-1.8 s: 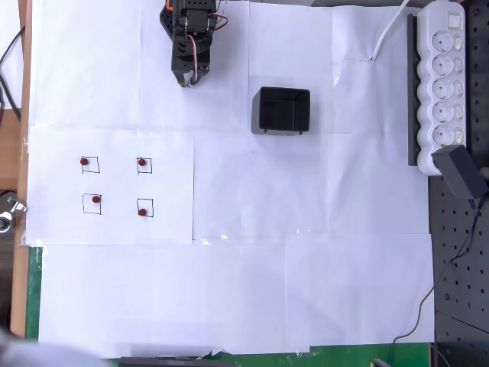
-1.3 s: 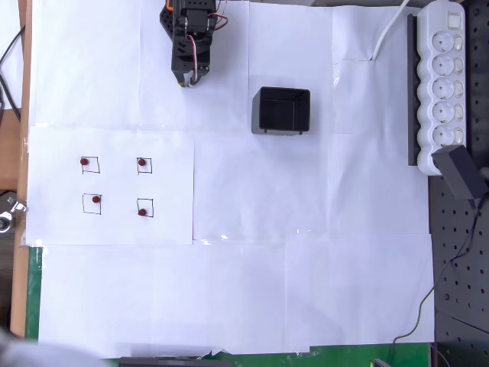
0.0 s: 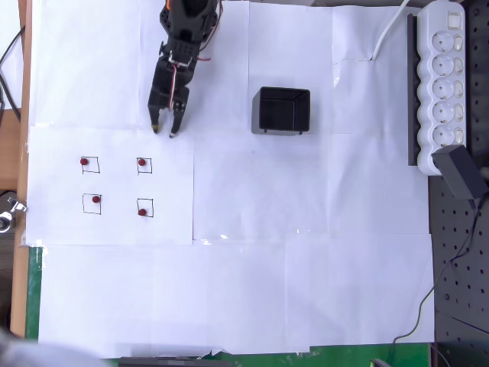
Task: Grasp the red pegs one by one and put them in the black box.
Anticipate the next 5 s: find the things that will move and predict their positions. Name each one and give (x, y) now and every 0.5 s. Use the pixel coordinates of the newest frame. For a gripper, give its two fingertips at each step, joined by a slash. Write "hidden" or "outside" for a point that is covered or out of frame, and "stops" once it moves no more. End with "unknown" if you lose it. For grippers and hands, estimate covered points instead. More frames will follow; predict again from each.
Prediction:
red peg: (141, 162) (141, 162) (141, 162) (141, 162) (142, 162) hidden hidden (277, 121) stops
black robot gripper: (156, 132)/(171, 137) (143, 153)/(158, 160) (141, 156)/(154, 162) (138, 159)/(150, 164) (154, 152)/(162, 155) (215, 122)/(225, 121) (261, 106)/(271, 102) (283, 115)/(295, 106) (239, 141)/(254, 136) (153, 173)/(167, 176) (136, 197)/(150, 202)

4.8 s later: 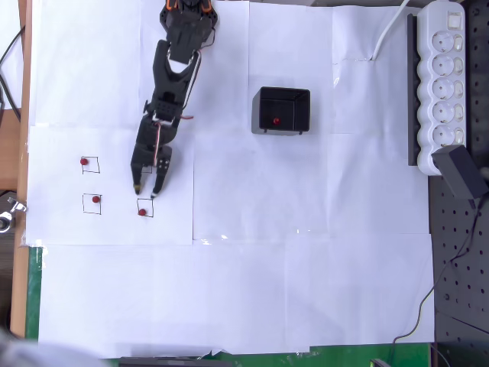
red peg: (142, 212) (142, 212) (142, 212) (144, 211) (149, 210) hidden hidden hidden hidden (274, 127) (274, 127)
black robot gripper: (138, 193)/(152, 198) (133, 203)/(147, 207) (134, 210)/(150, 214) (138, 212)/(152, 216) (144, 211)/(154, 212) (248, 136)/(258, 133) (280, 112)/(290, 106) (212, 122)/(225, 122) (145, 132)/(159, 138) (98, 141)/(113, 151) (82, 150)/(95, 160)

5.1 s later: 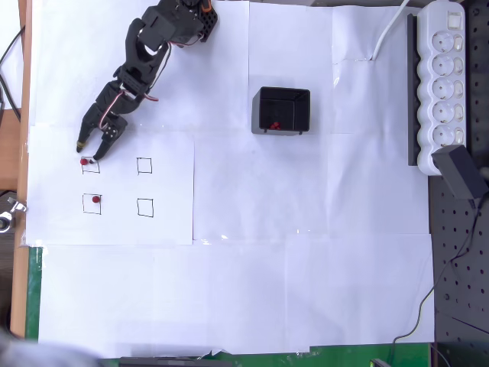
red peg: (274, 127) (274, 127) (274, 127) (274, 127) (274, 127) (273, 125) (268, 116) stops
red peg: (84, 161) (84, 161) (87, 164) hidden hidden hidden (272, 111) stops
black robot gripper: (79, 151)/(91, 162) (78, 159)/(90, 170) (83, 162)/(91, 168) (150, 146)/(160, 147) (217, 130)/(230, 127) (273, 117)/(288, 110) (283, 118)/(296, 108) (171, 142)/(191, 142) (138, 160)/(156, 164) (105, 178)/(121, 186) (95, 187)/(111, 196)

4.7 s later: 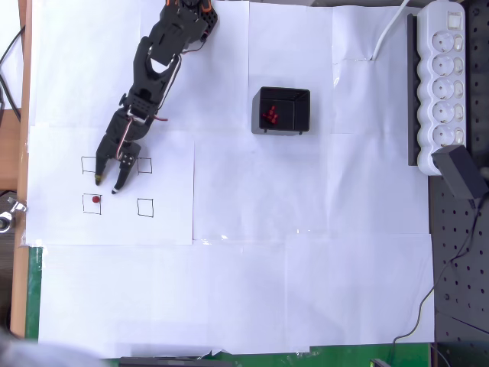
red peg: (96, 199) (96, 199) (96, 199) (96, 199) (116, 186) hidden (291, 109) hidden hidden (266, 109) (266, 109)
black robot gripper: (98, 184)/(113, 193) (93, 189)/(109, 198) (89, 193)/(105, 202) (91, 197)/(103, 205) (112, 184)/(122, 189) (189, 149)/(199, 149) (269, 117)/(280, 112) (272, 112)/(287, 106) (242, 113)/(256, 109) (208, 115)/(220, 113) (188, 100)/(194, 99)

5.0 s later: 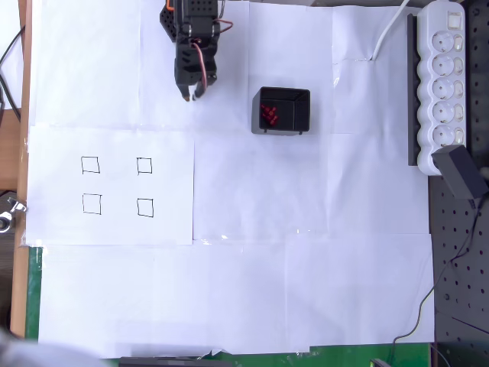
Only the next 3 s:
black robot gripper: (188, 100)/(194, 99) (186, 92)/(192, 92) (183, 86)/(189, 86) stops

